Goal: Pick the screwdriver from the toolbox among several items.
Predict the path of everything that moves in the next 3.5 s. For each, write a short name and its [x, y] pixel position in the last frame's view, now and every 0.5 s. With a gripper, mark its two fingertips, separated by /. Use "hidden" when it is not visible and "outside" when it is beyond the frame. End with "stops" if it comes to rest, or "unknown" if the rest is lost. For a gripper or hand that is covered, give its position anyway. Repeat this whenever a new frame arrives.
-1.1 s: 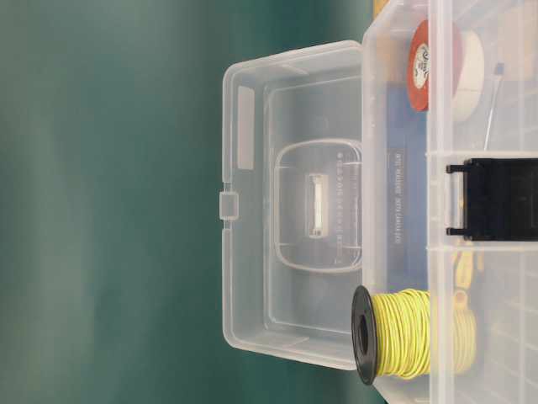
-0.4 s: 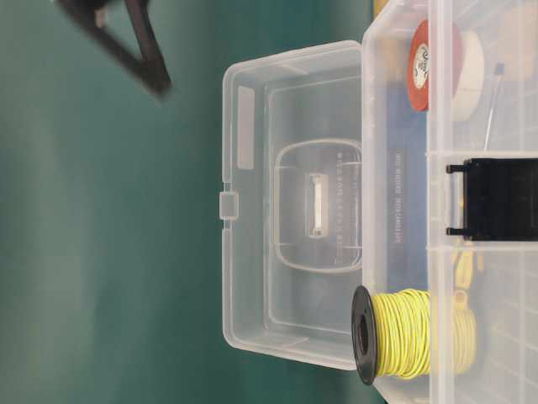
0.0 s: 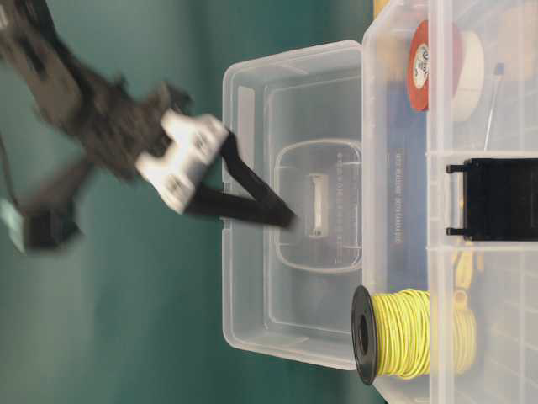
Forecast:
yellow and black screwdriver: [473, 215] [473, 215] [471, 215] [451, 219] [431, 223] hidden hidden hidden
robot gripper: [291, 226]/[295, 219] [460, 259]/[449, 255] [481, 249]/[470, 247] [462, 259]/[449, 255] [443, 269]/[428, 263] [441, 266]/[425, 260] [443, 259]/[426, 255] [444, 254]/[427, 251]

